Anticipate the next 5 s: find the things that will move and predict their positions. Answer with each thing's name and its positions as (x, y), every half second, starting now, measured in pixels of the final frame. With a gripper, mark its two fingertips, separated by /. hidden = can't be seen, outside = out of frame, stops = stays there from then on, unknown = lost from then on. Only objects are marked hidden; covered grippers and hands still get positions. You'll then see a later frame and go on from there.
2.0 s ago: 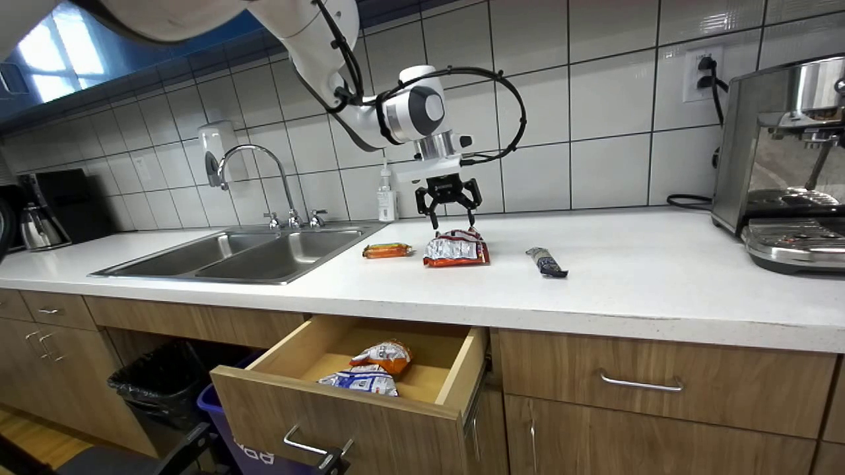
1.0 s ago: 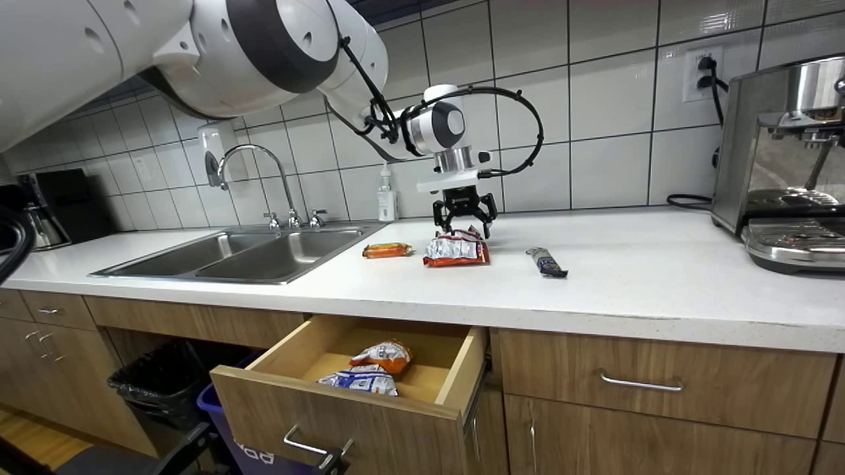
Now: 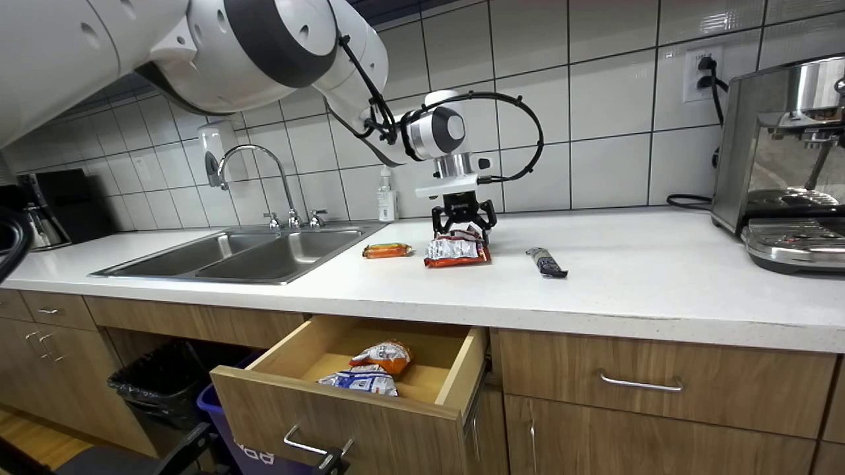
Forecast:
red and white chip bag: (458, 248) (448, 252) (427, 261) (403, 270) (378, 280) (343, 310) (313, 347) stops
gripper: (486, 245)/(452, 249) (478, 249)/(443, 252) (464, 256)/(429, 258) (446, 269)/(409, 271) (417, 278)/(380, 279) (392, 285)/(355, 286) (381, 288)/(342, 288) (377, 286)/(338, 286) (382, 280)/(343, 280) (383, 280)/(343, 280) (375, 289)/(330, 290)

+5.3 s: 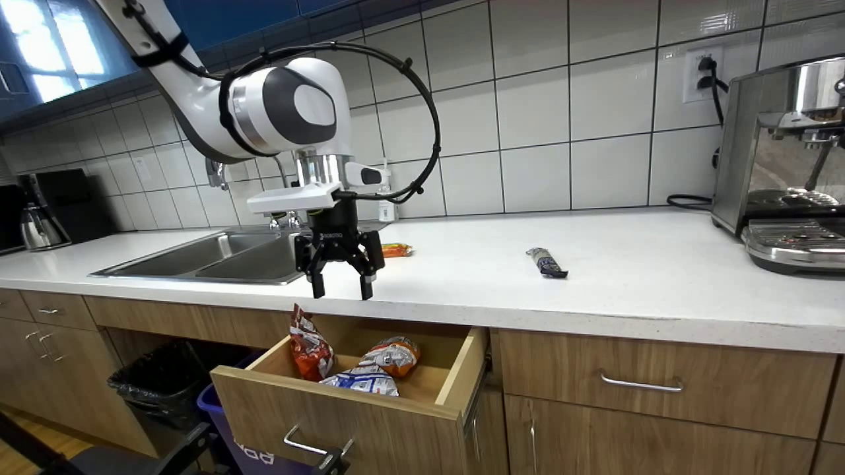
blue and white chip bag: (360, 384) (360, 384) (360, 384) (360, 384) (360, 384) (360, 384) (360, 384) (361, 383) (366, 378) (371, 373) (375, 368)
gripper: (367, 298)/(321, 298) (345, 323)/(296, 320) (318, 349)/(268, 344) (315, 351)/(266, 345) (307, 374)/(259, 365) (300, 402)/(251, 390) (301, 415)/(251, 404) (321, 411)/(272, 404) (338, 405)/(289, 401) (350, 398)/(302, 395) (361, 391)/(314, 388)

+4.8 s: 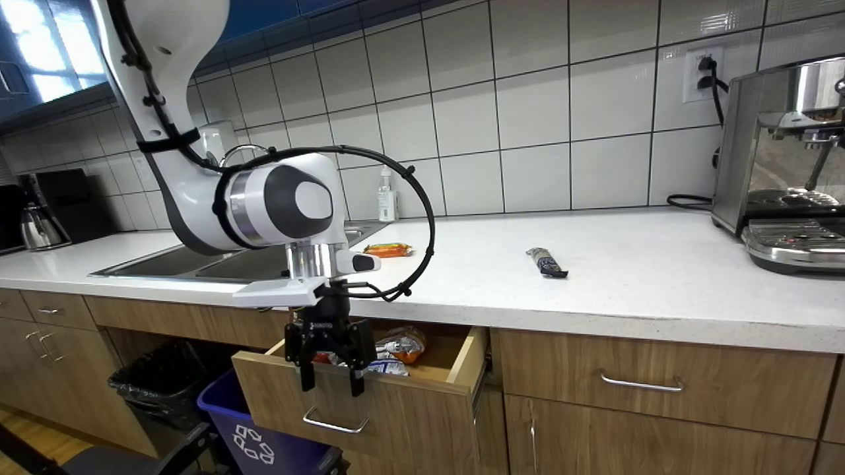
wooden drawer with metal handle: (366, 387) (369, 383) (372, 379) (376, 375) (380, 371) (382, 368) (384, 365) stops
orange chip bag: (399, 344) (402, 341) (404, 338) (407, 334) (410, 330) (413, 328) hidden hidden hidden hidden hidden
blue and white chip bag: (374, 369) (377, 365) (381, 361) (386, 356) (390, 352) hidden hidden hidden hidden hidden hidden
gripper: (358, 393)/(310, 390) (368, 387)/(321, 384) (376, 381)/(330, 380) (383, 374)/(337, 374) (389, 367)/(343, 367) (394, 361)/(349, 362) (399, 355)/(354, 356) stops

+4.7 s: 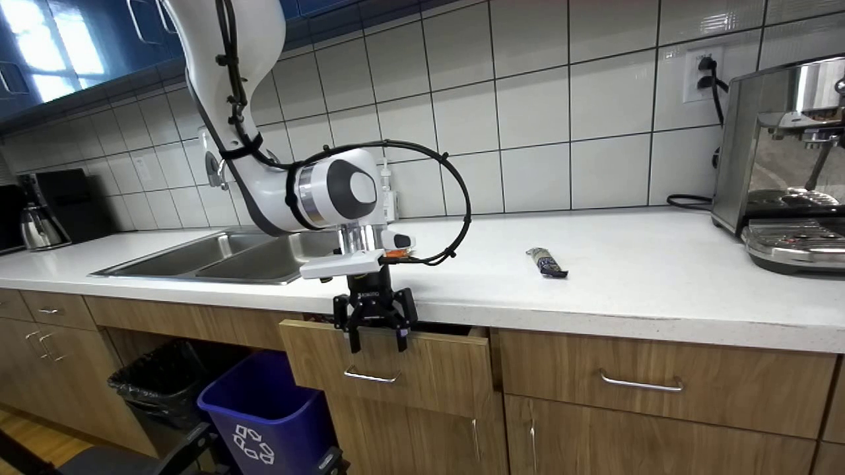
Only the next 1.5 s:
gripper: (402, 350)/(358, 352) (394, 348)/(350, 350) (387, 335)/(342, 338) (382, 321)/(337, 325)

